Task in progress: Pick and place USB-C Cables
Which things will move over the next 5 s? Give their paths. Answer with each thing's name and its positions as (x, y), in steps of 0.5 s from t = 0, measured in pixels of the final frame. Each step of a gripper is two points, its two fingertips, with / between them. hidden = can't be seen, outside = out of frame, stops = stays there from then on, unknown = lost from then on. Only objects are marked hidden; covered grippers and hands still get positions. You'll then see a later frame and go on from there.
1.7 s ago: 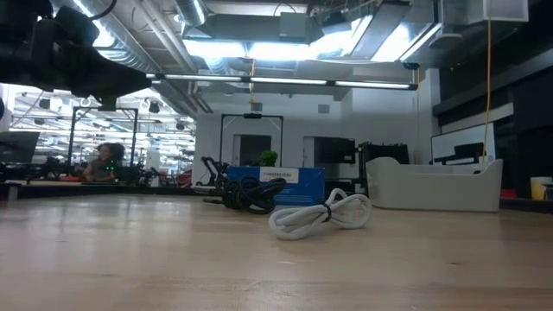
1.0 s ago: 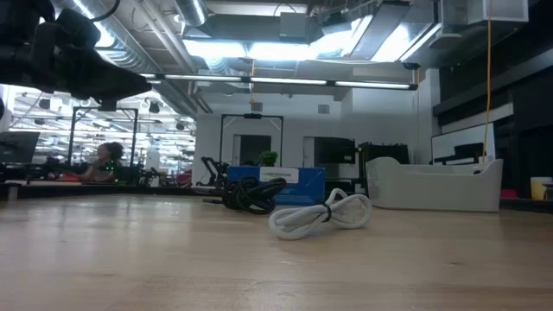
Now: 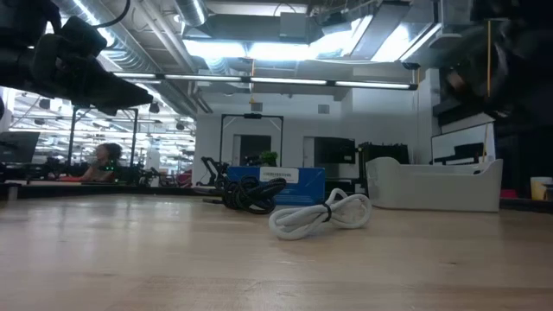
white coiled cable: (321, 214) (321, 214) (321, 214) (321, 214) (321, 214) (316, 213) (311, 212) (303, 210) (363, 130) (423, 126) hidden
robot's right gripper: (496, 120)/(496, 119) (451, 128)/(451, 127) (439, 152)/(440, 145) (429, 146)/(433, 139) (374, 104)/(370, 106) (343, 113)/(326, 118) (352, 194)/(330, 193) (335, 218)/(324, 214) (363, 155)/(362, 155) (449, 123)/(449, 123) (448, 144)/(451, 141)

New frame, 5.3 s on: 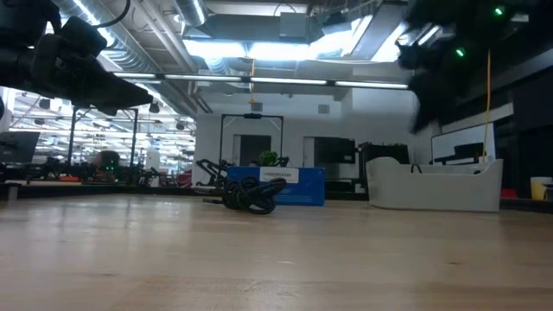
black coiled cable: (251, 195) (251, 195) (251, 195) (251, 195) (254, 192) (269, 152) (362, 114) (418, 133) (420, 179) stops
robot's right gripper: (422, 139)/(426, 137) (327, 88)/(326, 94) (265, 134)/(263, 138) (249, 172)/(246, 170) (251, 201)/(248, 197) (250, 187)/(250, 187) (370, 105)/(370, 105) (438, 143)/(438, 143) (405, 150)/(408, 149) (398, 142)/(404, 143) (386, 113)/(388, 118)

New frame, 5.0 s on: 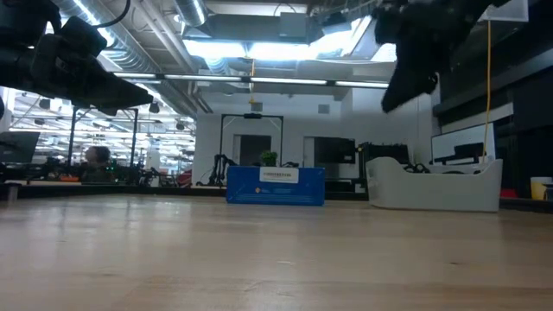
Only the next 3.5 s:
robot's right gripper: (386, 113)/(388, 118) (442, 70)/(427, 82) (483, 57)/(463, 70) (469, 66)/(454, 77) stops

